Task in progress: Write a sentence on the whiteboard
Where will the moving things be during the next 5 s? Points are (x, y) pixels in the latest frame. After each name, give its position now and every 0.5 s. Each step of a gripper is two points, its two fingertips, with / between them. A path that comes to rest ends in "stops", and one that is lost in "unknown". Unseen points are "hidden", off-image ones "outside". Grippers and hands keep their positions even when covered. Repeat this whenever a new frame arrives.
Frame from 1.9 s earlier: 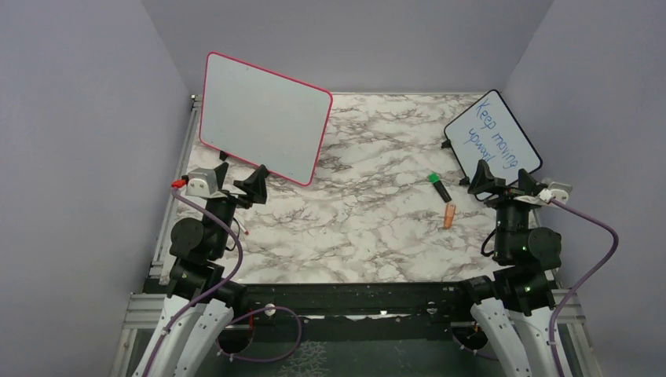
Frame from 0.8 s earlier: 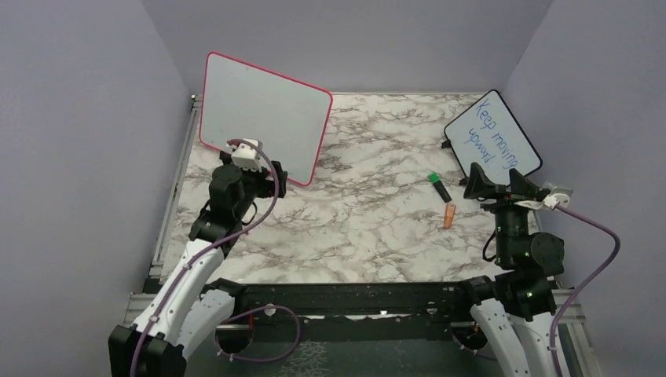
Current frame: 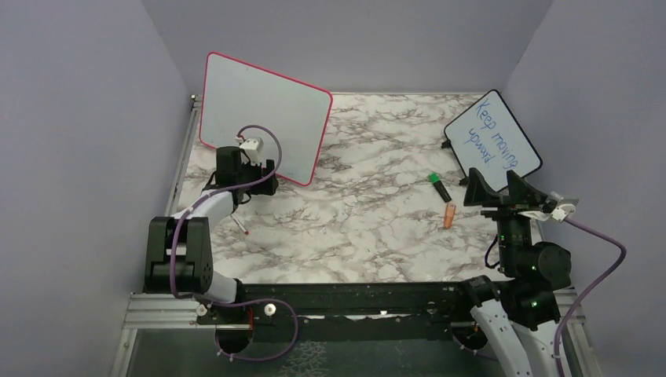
red-framed whiteboard: (263, 118) (263, 118) (264, 118) (277, 122) (291, 130) (316, 146) (341, 154) (357, 159) stops
robot's left gripper: (254, 178)/(277, 181) (259, 168)/(269, 171) (267, 169)/(269, 169) (286, 174)/(288, 175) (308, 181)/(310, 181) (340, 197)/(342, 197) (375, 208)/(377, 208) (378, 210)/(384, 210) (374, 190)/(399, 193) (308, 153)/(340, 156) (241, 153)/(273, 146)

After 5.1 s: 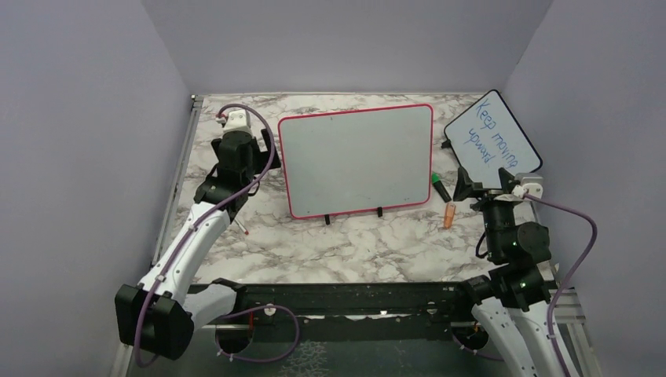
robot's left gripper: (241, 154)/(273, 149) (242, 161)/(274, 157) (266, 159)/(293, 159) (282, 158)/(304, 158) (289, 165)/(309, 165) (291, 185)/(308, 185) (273, 188)/(294, 182) (249, 199)/(273, 184) (225, 215)/(248, 196) (221, 211)/(241, 194) (225, 216)/(235, 209)
robot's right gripper: (462, 166)/(499, 166) (447, 171)/(483, 169) (431, 172)/(465, 161) (435, 174)/(469, 161) stops

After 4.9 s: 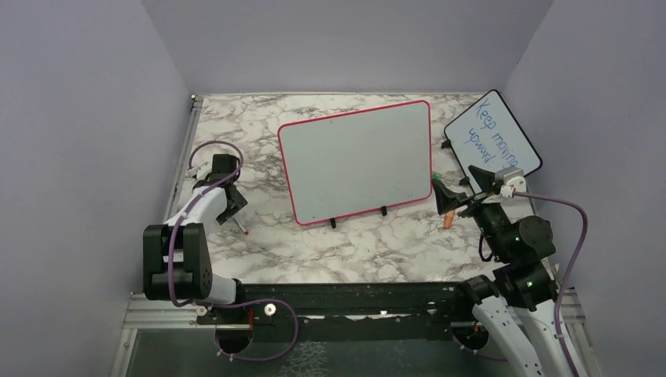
white marker pen: (236, 220) (238, 213) (240, 206) (245, 197) (263, 184) (283, 190) (293, 188) (295, 186) (302, 186) (312, 187) (333, 197)
red marker cap: hidden hidden hidden hidden (247, 165) (267, 168) (280, 171) (281, 170) (288, 172) (297, 175) (316, 187)
robot's left gripper: (225, 217)/(236, 208) (227, 213)/(232, 209) (230, 208)/(230, 207) (237, 183)/(237, 183) (254, 170)/(254, 170) (276, 175)/(276, 175) (289, 179)/(289, 179) (289, 177)/(289, 177) (290, 176)/(290, 176) (283, 186)/(290, 175) (277, 174)/(294, 181)
robot's right gripper: (434, 178)/(468, 165) (434, 178)/(468, 165) (430, 174)/(463, 165) (412, 175)/(440, 166) (379, 176)/(398, 159) (314, 197)/(334, 174) (291, 199)/(315, 180) (291, 195)/(303, 187) (298, 190)/(301, 188) (310, 192)/(313, 190) (340, 202)/(343, 200)

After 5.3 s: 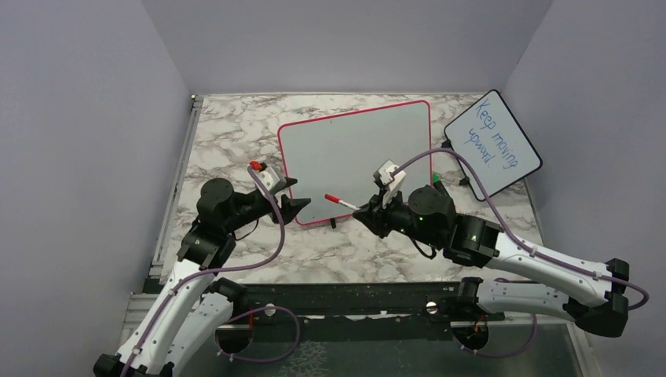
white marker pen: (350, 206) (349, 215) (347, 220) (348, 222) (348, 224) (348, 225) (348, 226) (349, 227) (357, 225) (378, 214) (402, 200)
red marker cap: (332, 198) (332, 210) (330, 216) (331, 219) (331, 222) (331, 225) (331, 226) (331, 227) (334, 227) (332, 226) (344, 232)
robot's left gripper: (299, 181)/(311, 198) (330, 205)/(332, 221) (336, 213)/(337, 219) (337, 218)/(337, 223) (337, 224)/(337, 228) (336, 226)/(336, 227) (337, 227)/(337, 227) (336, 228)/(336, 228) (339, 226)/(339, 226) (335, 226)/(335, 226) (348, 233)/(348, 233)
robot's right gripper: (354, 212)/(357, 209) (355, 221)/(358, 218) (354, 226)/(356, 223) (353, 228)/(355, 225) (347, 232)/(353, 223) (345, 233)/(353, 222) (346, 228)/(352, 220) (348, 228)/(350, 225) (359, 227)/(361, 225) (382, 214)/(384, 211) (402, 199)/(405, 197)

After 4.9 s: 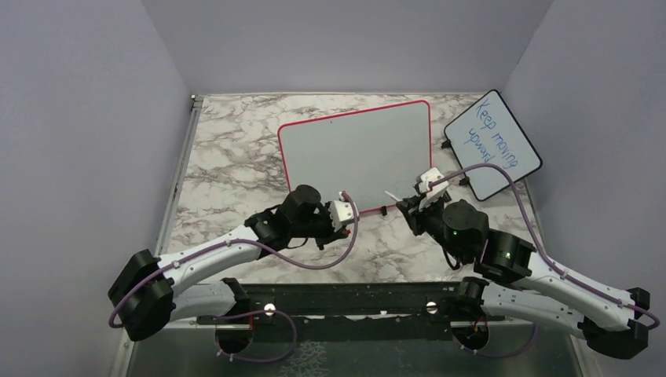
white marker pen: (400, 201) (415, 193) (424, 190) (428, 188) (426, 188) (416, 185) (402, 183) (390, 184) (380, 185) (371, 185) (365, 187)
robot's left gripper: (348, 233)/(348, 233) (357, 240)/(357, 240) (356, 244)/(356, 244) (352, 241)/(356, 246) (352, 208)/(369, 232) (323, 159)/(351, 179) (267, 125)/(300, 131) (263, 122)/(286, 123) (280, 127)/(293, 131) (291, 134)/(295, 136) (296, 145)/(296, 145)
robot's right gripper: (399, 201)/(402, 199) (419, 191)/(423, 190) (426, 189)/(429, 187) (425, 189)/(429, 188) (426, 189)/(429, 188) (416, 187)/(420, 185) (399, 182)/(403, 181) (388, 181)/(391, 180) (378, 183)/(381, 181) (369, 185)/(372, 182) (362, 188)/(365, 185)

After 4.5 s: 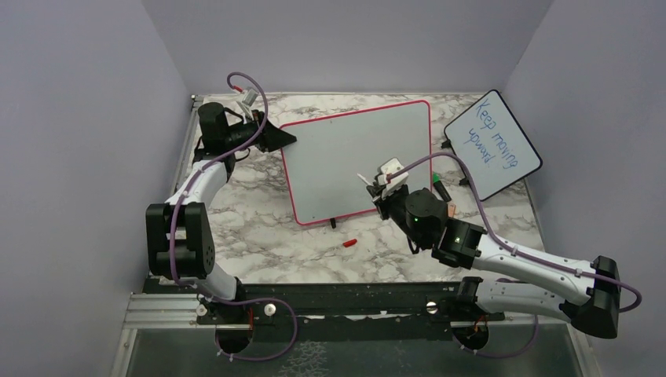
white marker pen: (370, 185) (364, 187) (356, 186) (345, 180) (341, 176) (340, 175) (332, 175) (315, 172) hidden hidden hidden
robot's left gripper: (292, 134)/(295, 136) (296, 145)/(296, 146) (296, 154)/(297, 154) stops
robot's right gripper: (369, 185)/(372, 183) (361, 188)/(364, 186) (355, 188)/(358, 185) (344, 179)/(346, 177) (340, 174)/(342, 171) (340, 176)/(343, 173) (331, 177)/(334, 175) (313, 173)/(316, 170) stops

